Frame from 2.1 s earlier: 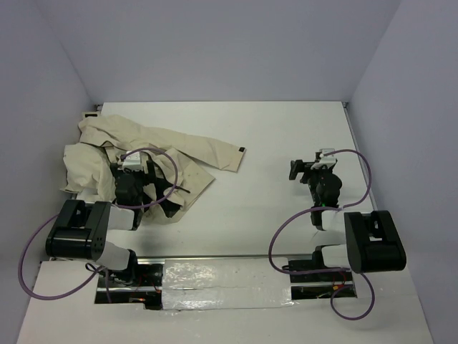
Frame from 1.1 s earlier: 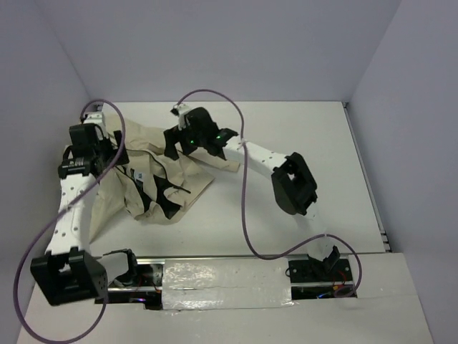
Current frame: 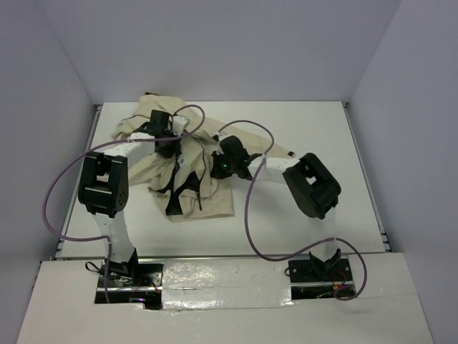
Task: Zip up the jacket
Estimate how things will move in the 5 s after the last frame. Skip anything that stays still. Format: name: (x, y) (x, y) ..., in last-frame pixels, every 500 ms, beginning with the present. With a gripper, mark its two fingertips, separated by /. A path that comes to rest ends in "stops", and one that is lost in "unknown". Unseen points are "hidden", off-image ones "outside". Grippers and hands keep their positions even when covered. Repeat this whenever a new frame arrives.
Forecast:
beige jacket with black lining: (190, 158) (206, 158) (207, 158) (208, 158) (208, 158) (208, 158) (207, 159) (207, 162) (207, 165) stops
robot's left gripper: (167, 150)/(172, 154) (166, 130)/(185, 140) (156, 171)/(171, 174) (158, 172)/(172, 174) (158, 172)/(172, 174) (158, 172)/(172, 174) (158, 173)/(173, 175) (166, 170)/(180, 175) (174, 180)/(188, 187) (180, 186)/(180, 186) (180, 187)/(180, 187)
robot's right gripper: (212, 174)/(212, 174) (229, 146)/(242, 144) (183, 153)/(185, 153) (188, 160)/(197, 161) (186, 163)/(196, 164) (191, 154)/(202, 155) (184, 162)/(188, 162) (182, 159)/(182, 159) (174, 153)/(174, 153) (173, 153)/(179, 150) (183, 186)/(187, 180)

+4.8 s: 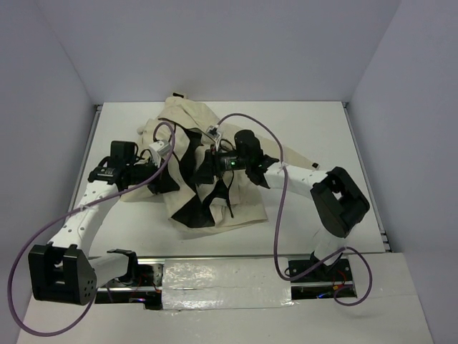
beige jacket with black lining: (208, 166) (208, 166) (205, 167) (204, 166) (206, 157) (207, 153) stops
robot's left gripper: (179, 186)/(179, 186) (180, 188)/(180, 188) (156, 177)/(171, 189) (144, 190)/(152, 191) (157, 140)/(169, 143) (117, 118)/(139, 121) (147, 173)/(158, 175) (159, 177)/(168, 178) (166, 178)/(166, 178) (166, 180)/(166, 180) (174, 187)/(174, 187)
robot's right gripper: (189, 181)/(193, 176) (183, 189)/(185, 186) (182, 193)/(182, 193) (181, 190)/(181, 190) (170, 182)/(170, 182) (161, 170)/(161, 170) (164, 176)/(164, 176) (163, 174)/(163, 174) (163, 174)/(163, 174) (191, 170)/(199, 168) (223, 186)/(233, 189)

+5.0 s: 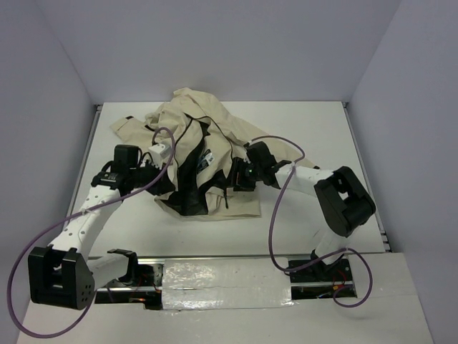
beige jacket with black lining: (208, 153) (208, 153) (208, 153) (207, 153) (202, 156) (199, 161) stops
robot's left gripper: (174, 187)/(174, 187) (175, 187)/(175, 187) (176, 187)/(176, 187) (176, 187)/(176, 187) (181, 188)/(181, 188) (188, 185)/(188, 185) stops
robot's right gripper: (223, 186)/(233, 189) (229, 189)/(239, 192) (226, 188)/(234, 190) (228, 187)/(228, 187) (214, 180)/(214, 180) (198, 184)/(198, 184) (199, 183)/(199, 183) (200, 184)/(200, 184) (200, 182)/(200, 182) stops

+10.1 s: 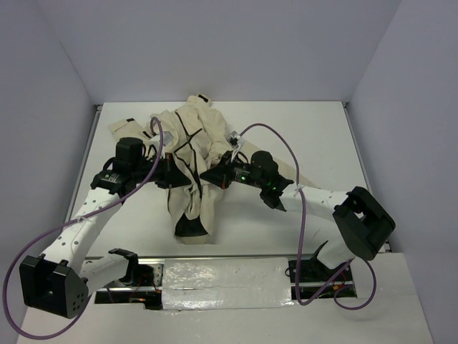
beige jacket with black lining: (198, 162) (197, 161) (196, 161) (196, 161) (196, 161) (196, 161) (197, 163) (204, 170) stops
robot's left gripper: (190, 181)/(190, 181) (190, 179)/(190, 179) (188, 178)/(188, 178) (183, 178)/(183, 179) (183, 178)/(184, 178) (184, 180)/(184, 180) (184, 185)/(184, 185) (186, 189)/(186, 189) (190, 195)/(190, 195) stops
robot's right gripper: (200, 174)/(200, 174) (198, 170)/(198, 170) (192, 167)/(192, 167) (189, 168)/(189, 168) (188, 170)/(188, 170) (186, 169)/(186, 169) (188, 168)/(194, 165) (199, 169)/(201, 168) (202, 204)/(202, 204) (205, 209)/(205, 209) (199, 207)/(199, 207)

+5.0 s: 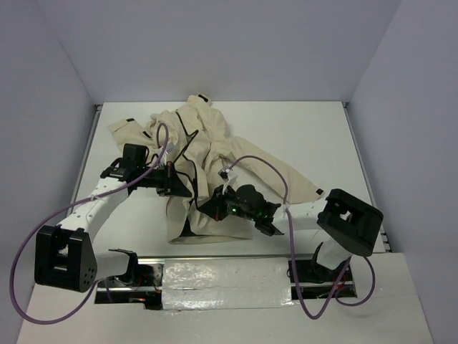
robot's right gripper: (199, 208)/(199, 208) (191, 211)/(191, 211) (187, 206)/(187, 206) (181, 195)/(181, 195) (181, 188)/(181, 188) (184, 154)/(184, 154) (195, 168)/(200, 162) (192, 177)/(198, 170) (188, 185)/(192, 180) (188, 184)/(188, 184) (186, 182)/(186, 182)

